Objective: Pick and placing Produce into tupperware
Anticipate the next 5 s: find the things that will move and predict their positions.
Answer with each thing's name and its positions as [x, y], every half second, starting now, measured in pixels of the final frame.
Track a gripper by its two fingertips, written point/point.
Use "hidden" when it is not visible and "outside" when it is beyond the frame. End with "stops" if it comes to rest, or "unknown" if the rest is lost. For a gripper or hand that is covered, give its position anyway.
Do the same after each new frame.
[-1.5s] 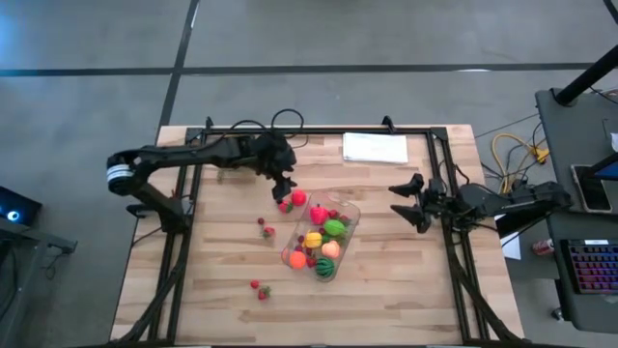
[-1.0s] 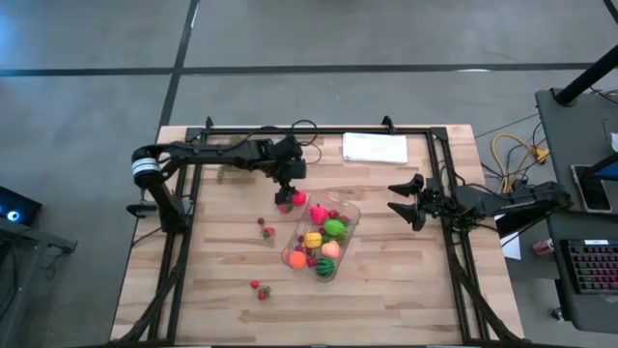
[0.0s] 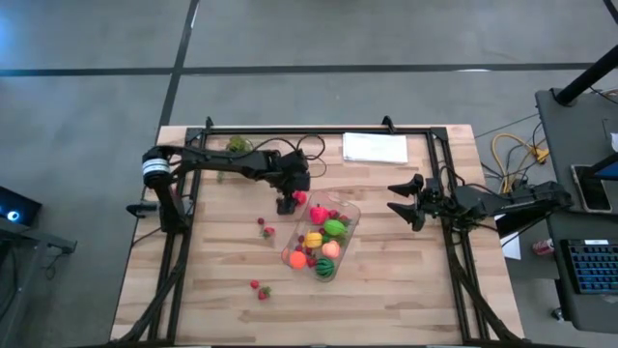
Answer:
red toy apple: [298, 197] [298, 196] [298, 195] [305, 208] [313, 223] [321, 231] stops
robot's left gripper: [301, 189]/[300, 202] [302, 188]/[301, 201] [301, 185]/[300, 197] [300, 174]/[300, 186] [312, 204]/[310, 216] [321, 212]/[321, 231] [286, 188]/[282, 209] [288, 194]/[284, 212] [287, 199]/[282, 216] stops

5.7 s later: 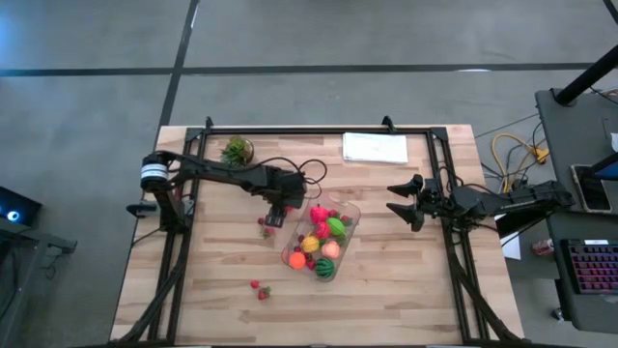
red toy fruit with green leaves: [286, 205] [302, 227] [317, 250] stops
robot's left gripper: [288, 199]/[286, 209] [297, 196]/[296, 207] [310, 221]/[308, 237] [275, 181]/[280, 198] [274, 186]/[280, 200] [272, 188]/[278, 202] [282, 177]/[286, 193] [283, 182]/[283, 199] stops

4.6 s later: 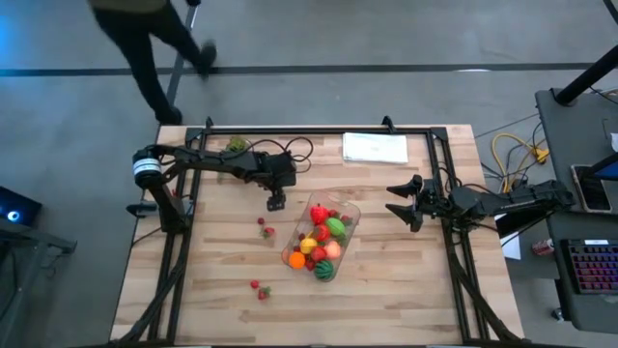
robot's left gripper: [283, 180]/[284, 196] [279, 183]/[281, 198] [282, 184]/[283, 194] [281, 188]/[282, 193] [283, 185]/[284, 190] [304, 231]/[303, 237] [304, 228]/[305, 246] [259, 212]/[254, 231] [262, 212]/[259, 229] [261, 217]/[258, 228] [263, 220]/[261, 224]

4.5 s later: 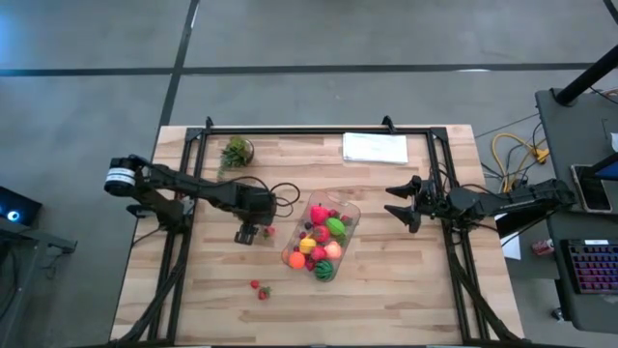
dark red cherry: hidden hidden hidden [293, 211] [303, 225] [309, 234] stops
robot's left gripper: [261, 217]/[258, 228] [263, 220]/[261, 224] [257, 211]/[256, 215] [297, 212]/[296, 216] [311, 218]/[309, 227] [269, 206]/[266, 223] [267, 218]/[267, 232] [270, 228]/[269, 242] [275, 226]/[275, 240] [279, 227]/[281, 241] [280, 226]/[282, 240]

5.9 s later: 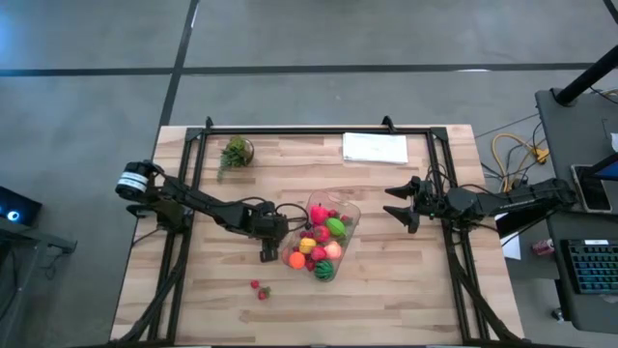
small red berry: [255, 284] [255, 284] [255, 284] hidden hidden hidden hidden hidden hidden hidden [283, 235]
robot's left gripper: [279, 230]/[280, 240] [279, 206]/[280, 214] [312, 232]/[311, 241] [297, 216]/[298, 235] [252, 258]/[245, 275] [257, 277]/[251, 293] [259, 278]/[253, 294] [257, 278]/[252, 291] [256, 282]/[254, 287] [255, 272]/[254, 278] [287, 221]/[288, 227]

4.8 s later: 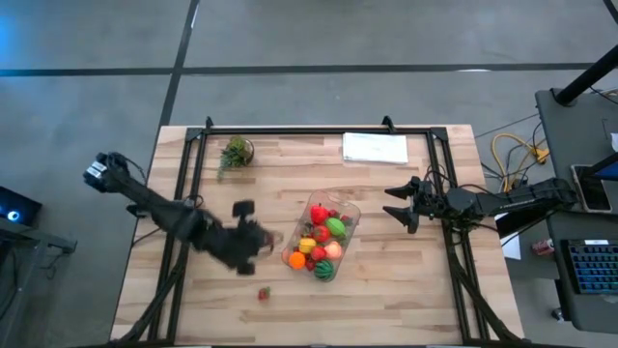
small red berry: [269, 240] [304, 227] [308, 231] stops
toy strawberry: [264, 293] [264, 293] [264, 293] [264, 293] [264, 293] [264, 293] [264, 293] [264, 293] [265, 292] [268, 291] [273, 267]
robot's left gripper: [270, 234]/[270, 241] [303, 224]/[304, 231] [291, 224]/[291, 241] [250, 263]/[253, 279] [258, 284]/[265, 298] [260, 286]/[264, 303] [265, 290]/[266, 307] [262, 286]/[263, 302] [263, 284]/[264, 300] [264, 290]/[265, 298] [268, 268]/[270, 276]

